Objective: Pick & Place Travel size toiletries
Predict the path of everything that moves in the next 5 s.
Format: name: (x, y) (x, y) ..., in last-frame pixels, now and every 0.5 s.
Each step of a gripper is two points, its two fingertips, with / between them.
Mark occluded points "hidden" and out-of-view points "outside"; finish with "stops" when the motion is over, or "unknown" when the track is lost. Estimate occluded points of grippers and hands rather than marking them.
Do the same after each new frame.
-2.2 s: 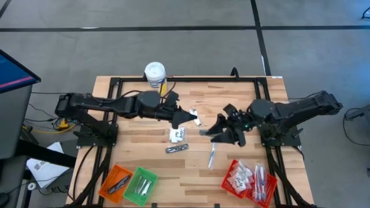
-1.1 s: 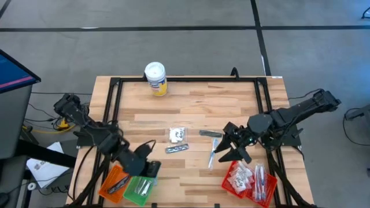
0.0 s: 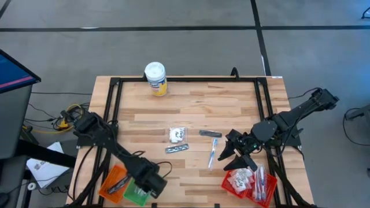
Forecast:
clear bag of white toiletries: (177, 135) (177, 135) (177, 135) (177, 135) hidden hidden (180, 132) (182, 126) stops
robot's left gripper: (145, 189)/(145, 189) (142, 188)/(147, 192) (160, 162)/(164, 164) (183, 139)/(183, 139) (187, 139)/(187, 139) (177, 147)/(177, 147) (173, 140)/(173, 140) (175, 148)/(175, 148) (167, 155)/(167, 155) (170, 145)/(170, 145) (173, 143)/(173, 143)
robot's right gripper: (224, 170)/(219, 161) (224, 170)/(219, 161) (224, 170)/(219, 160) (208, 139)/(207, 132) (204, 122)/(205, 116) (200, 136)/(202, 129) (194, 142)/(195, 138) (195, 143)/(195, 140) (190, 153)/(190, 147) stops

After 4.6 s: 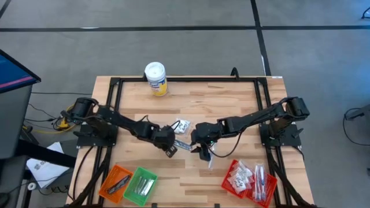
dark comb in shiny wrapper: (180, 144) (181, 145) (181, 145) (183, 146) (185, 147) (187, 147) stops
robot's left gripper: (171, 145)/(171, 145) (173, 143)/(173, 143) (173, 139)/(173, 139) (176, 144)/(176, 144) (179, 143)/(179, 143) (180, 144)/(180, 144) stops
robot's right gripper: (191, 152)/(191, 146) (189, 151)/(189, 146) (191, 153)/(191, 149) (193, 153)/(193, 149) (195, 153)/(195, 148) (196, 150)/(196, 145) (195, 153)/(197, 147) (196, 153)/(198, 145) (196, 153)/(198, 145) (196, 153)/(198, 145) (196, 150)/(198, 142)

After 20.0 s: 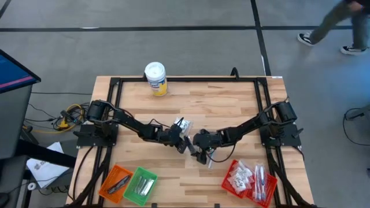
dark comb in shiny wrapper: (189, 145) (190, 145) (190, 146) (190, 146) (190, 148) (189, 149) (186, 128) (189, 107) (190, 104) stops
robot's left gripper: (185, 141)/(185, 141) (185, 141)/(185, 141) (189, 141)/(189, 141) (190, 142)/(190, 142) (190, 144)/(190, 144) (184, 135)/(184, 135) (166, 118)/(166, 118) (171, 111)/(171, 112) (183, 102)/(183, 104) (182, 97)/(181, 100) (182, 93)/(181, 96)
robot's right gripper: (191, 155)/(193, 145) (189, 151)/(192, 142) (190, 152)/(192, 143) (190, 150)/(193, 144) (192, 149)/(192, 148) (193, 151)/(193, 151) (183, 129)/(183, 129) (186, 105)/(186, 105) (186, 103)/(186, 103) stops

